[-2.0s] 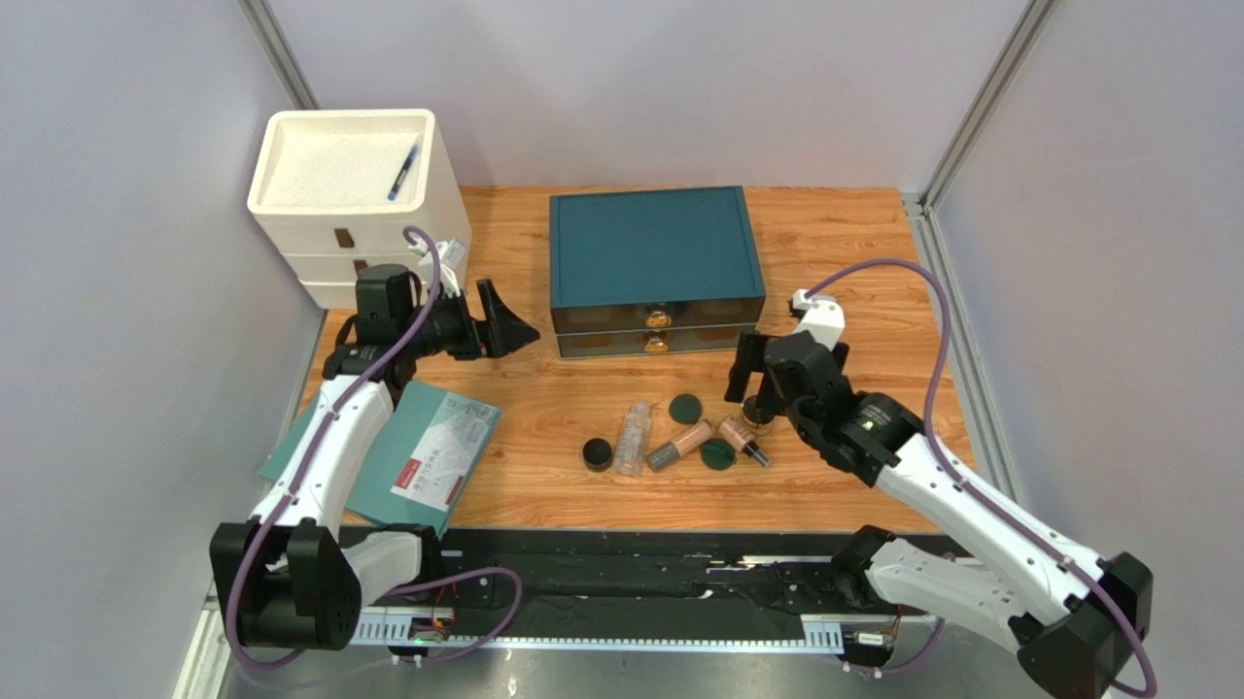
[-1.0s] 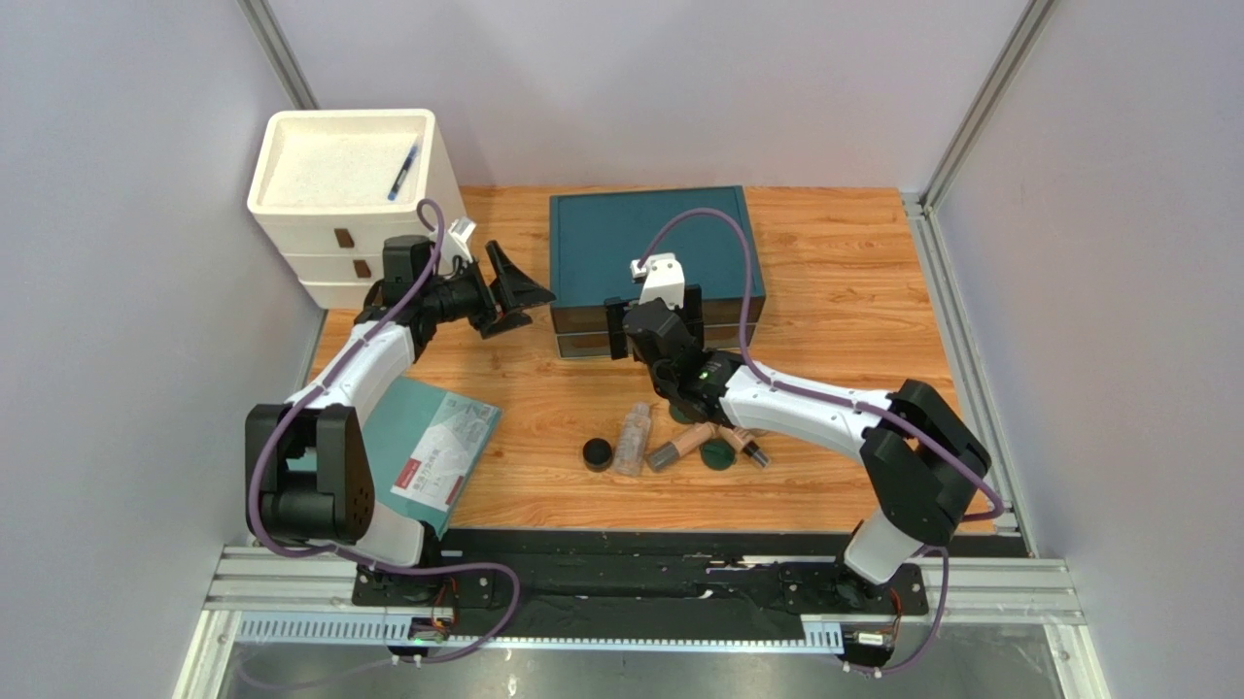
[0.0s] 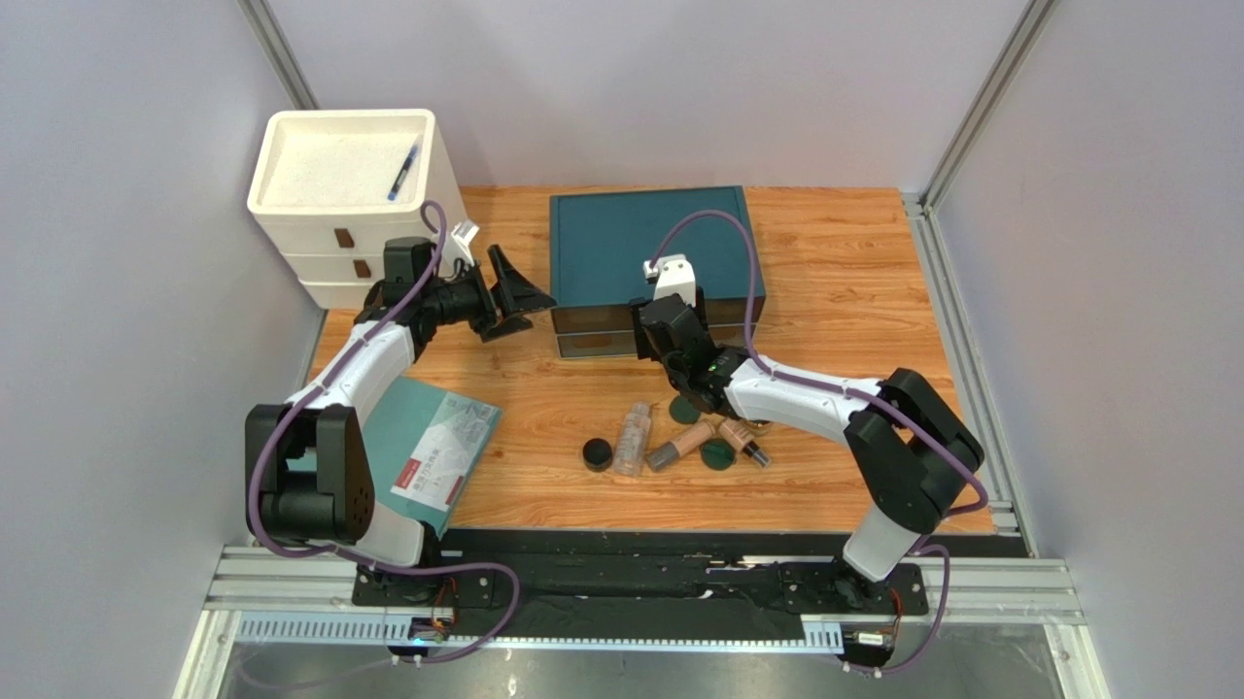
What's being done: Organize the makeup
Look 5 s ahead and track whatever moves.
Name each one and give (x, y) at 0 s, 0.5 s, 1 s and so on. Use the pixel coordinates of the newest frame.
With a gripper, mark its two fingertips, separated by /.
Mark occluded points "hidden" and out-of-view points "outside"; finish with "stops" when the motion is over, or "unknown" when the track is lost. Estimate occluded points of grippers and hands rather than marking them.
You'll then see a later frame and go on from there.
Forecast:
teal makeup organizer with drawers: (655, 270) (655, 270) (658, 271) (667, 279) (671, 274) (673, 272) (674, 275) (674, 276) (674, 276) (675, 275) (678, 250)
robot's left gripper: (533, 321)/(555, 301) (532, 326)/(555, 307) (532, 328)/(555, 310) (543, 291)/(567, 277) (568, 276)/(573, 274) (573, 263)/(577, 261) (575, 263)/(581, 260) (551, 255)/(564, 252) (596, 254)/(596, 254) (604, 264)/(604, 264) (604, 264)/(604, 264)
robot's right gripper: (650, 326)/(683, 320) (653, 326)/(671, 321) (656, 328)/(674, 324) (666, 339)/(685, 335) (663, 334)/(681, 330) (665, 337)/(683, 333) (672, 348)/(672, 348) (699, 340)/(699, 340) (727, 341)/(738, 340) (732, 344)/(732, 344) (730, 301)/(730, 301)

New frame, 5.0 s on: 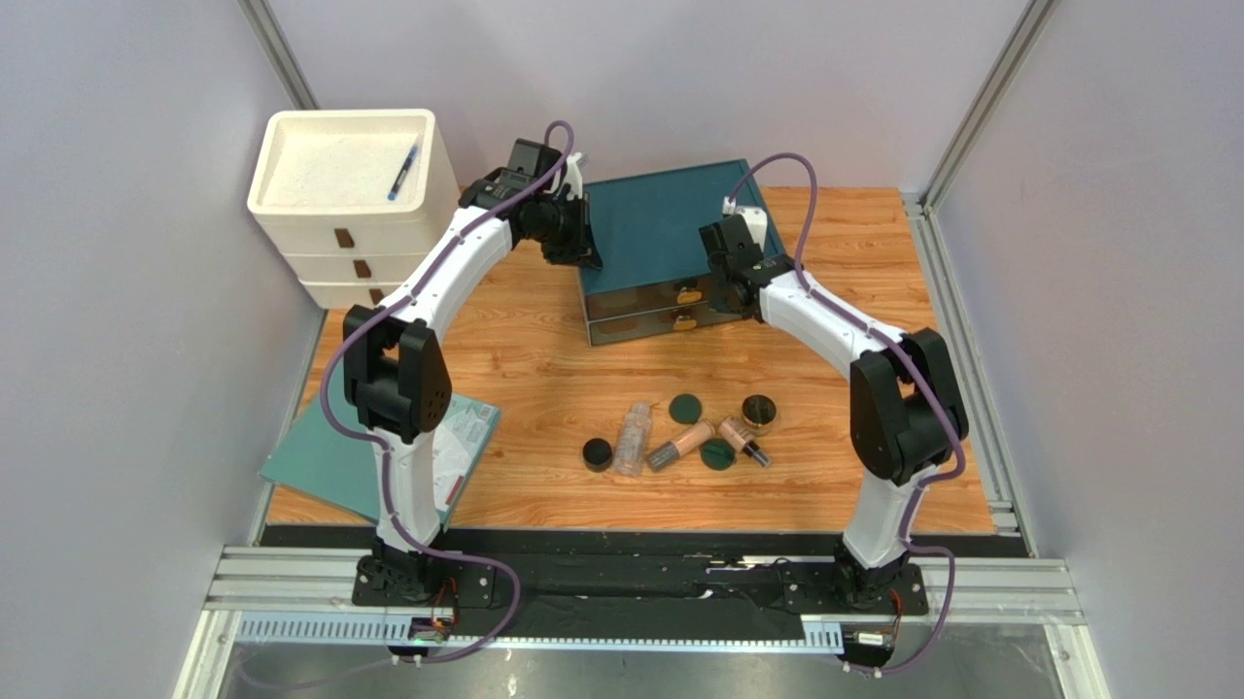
robot's right gripper: (730, 301)/(730, 301) (705, 322)/(727, 331) (683, 310)/(702, 327) (685, 283)/(701, 301) (681, 289)/(690, 299) (700, 318)/(708, 325) (695, 300)/(714, 316) (687, 292)/(705, 309) (685, 288)/(704, 305) (686, 274)/(704, 294) (684, 278)/(696, 292)

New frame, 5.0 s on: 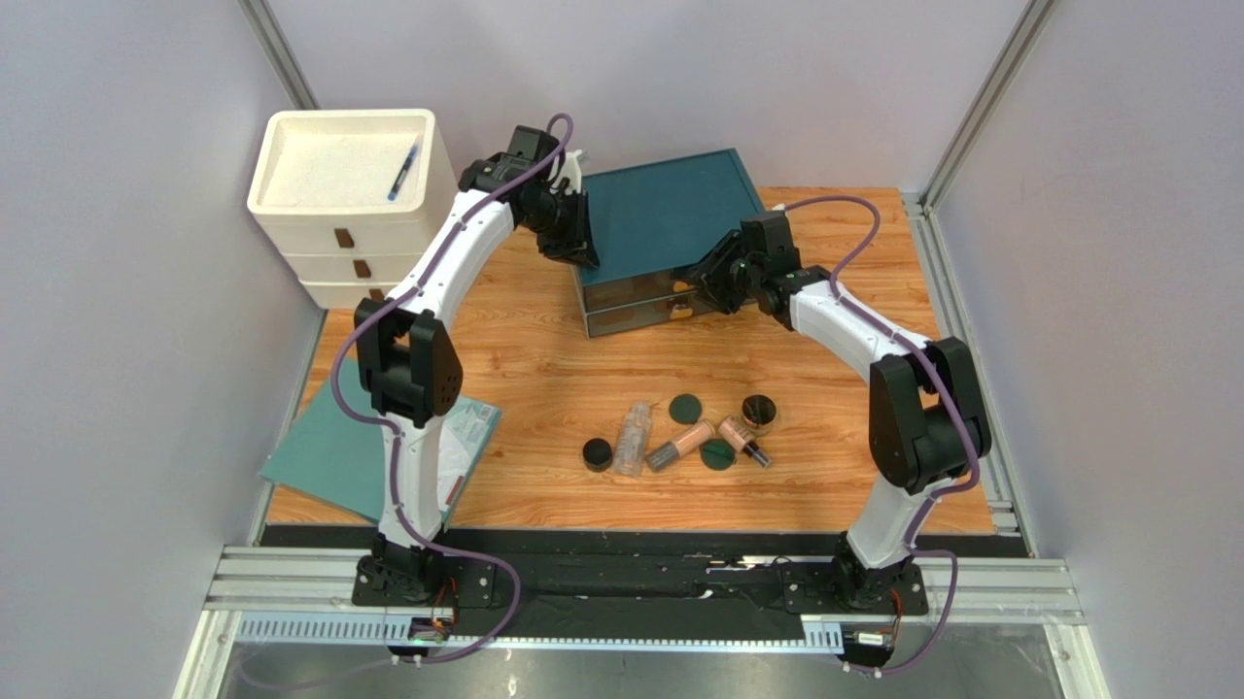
short foundation bottle with dark pump: (743, 441) (743, 441) (743, 441) (743, 441) (743, 441) (743, 441) (741, 439) (737, 431) hidden hidden (741, 350)
robot's right gripper: (684, 278)/(696, 292) (686, 285)/(697, 297) (691, 301)/(704, 312) (700, 331)/(717, 342) (716, 350)/(743, 360) (735, 425)/(762, 427) (750, 455)/(776, 456) (738, 448)/(761, 449) (740, 443)/(748, 443) (747, 434)/(755, 434) (745, 372)/(753, 372)

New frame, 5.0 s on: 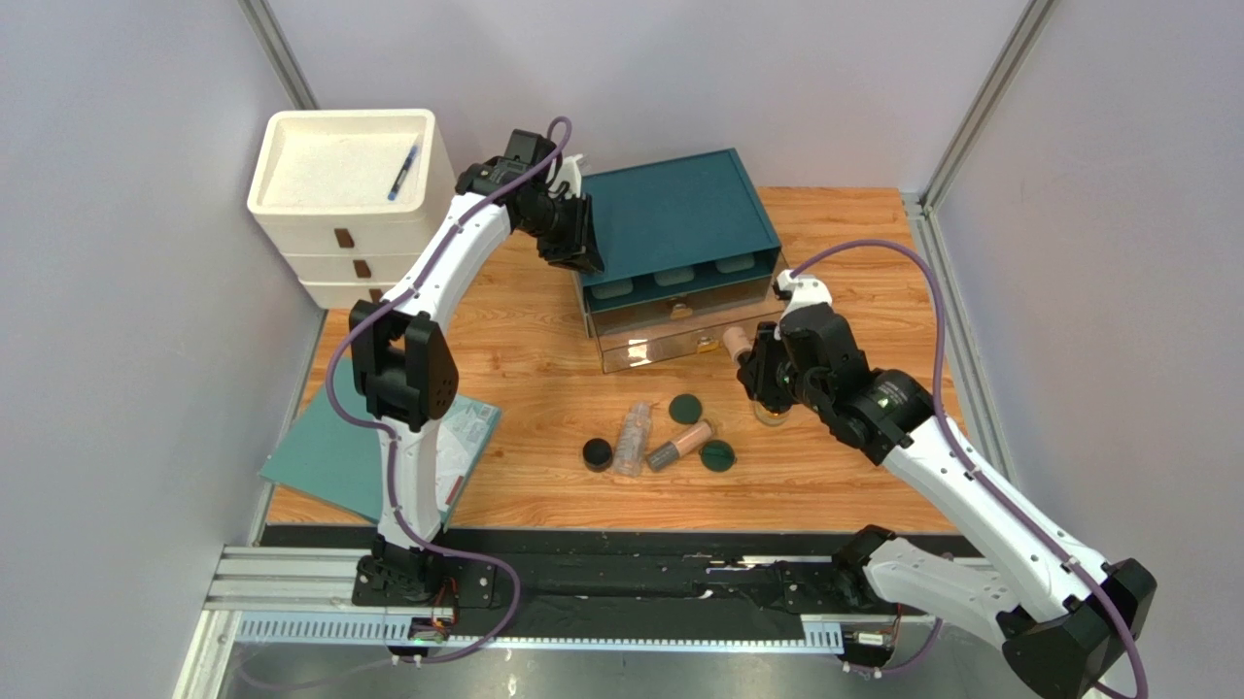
short foundation bottle with dark pump: (744, 353) (704, 307) (679, 318) (678, 317) (682, 317) (688, 317) (687, 317) (682, 317) stops
peach foundation tube with grey cap: (680, 445) (680, 445) (680, 445) (680, 445) (680, 445) (680, 445) (681, 445) (685, 445) (692, 446) (710, 423) (725, 329)
robot's right gripper: (745, 375)/(754, 375) (709, 326)/(717, 325) (678, 323)/(689, 322) (674, 300)/(702, 301) (691, 383)/(710, 382) (687, 448)/(712, 454) (675, 444)/(699, 457) (672, 441)/(696, 456) (686, 452)/(693, 456) (703, 417)/(713, 421) (714, 324)/(723, 330)

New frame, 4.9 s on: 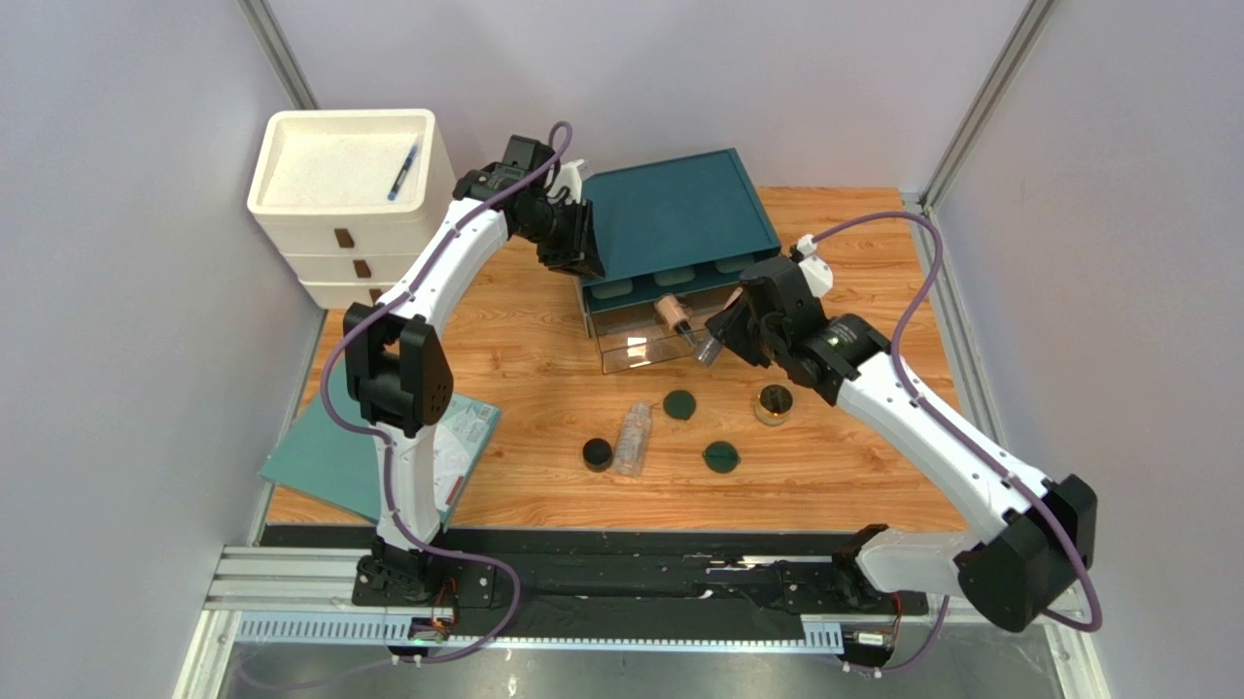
short foundation bottle with dark pump: (676, 318) (676, 318) (669, 322) (665, 323) (666, 321) (667, 319) (653, 323) (649, 324) (649, 324) (647, 327) (639, 335)
peach foundation tube with grey cap: (725, 334) (728, 297) (711, 285) (700, 278) (698, 275) (700, 288) (695, 312) (698, 323) hidden hidden hidden
clear cosmetic bottle: (634, 439) (634, 439) (634, 439) (634, 439) (634, 439) (630, 439) (660, 451) (651, 418) (658, 328) (656, 299) (653, 299)
robot's right gripper: (715, 329)/(725, 336) (721, 290)/(727, 298) (708, 286)/(724, 306) (692, 296)/(716, 312) (633, 441)/(663, 443) (616, 436)/(643, 436) (652, 458)/(672, 456) (646, 441)/(666, 435) (661, 326)/(681, 317) (658, 314)/(673, 300) (655, 296)/(688, 275)

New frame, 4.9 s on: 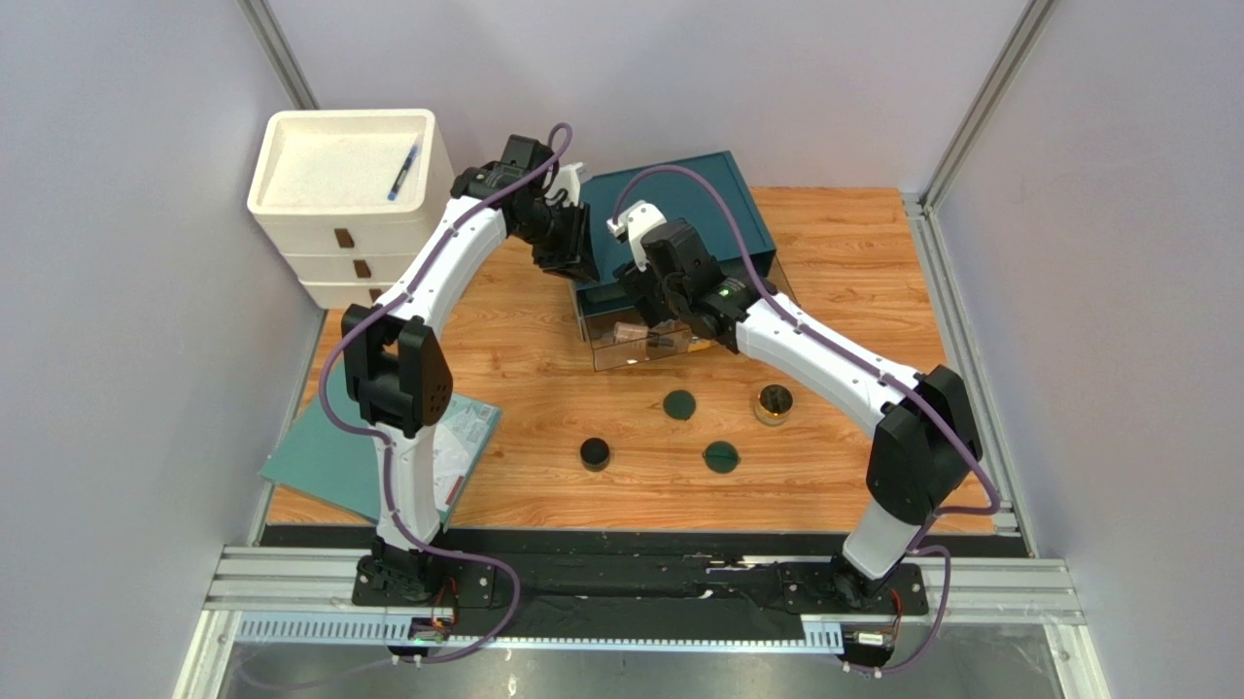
robot's right gripper: (650, 300)/(682, 277) (712, 291)/(712, 291) (716, 361)/(716, 361) (699, 352)/(699, 352) (673, 294)/(673, 294) (685, 323)/(685, 323) (684, 333)/(702, 354) (684, 314)/(696, 337) (675, 313)/(684, 336) (670, 312)/(678, 333) (666, 306)/(673, 327)

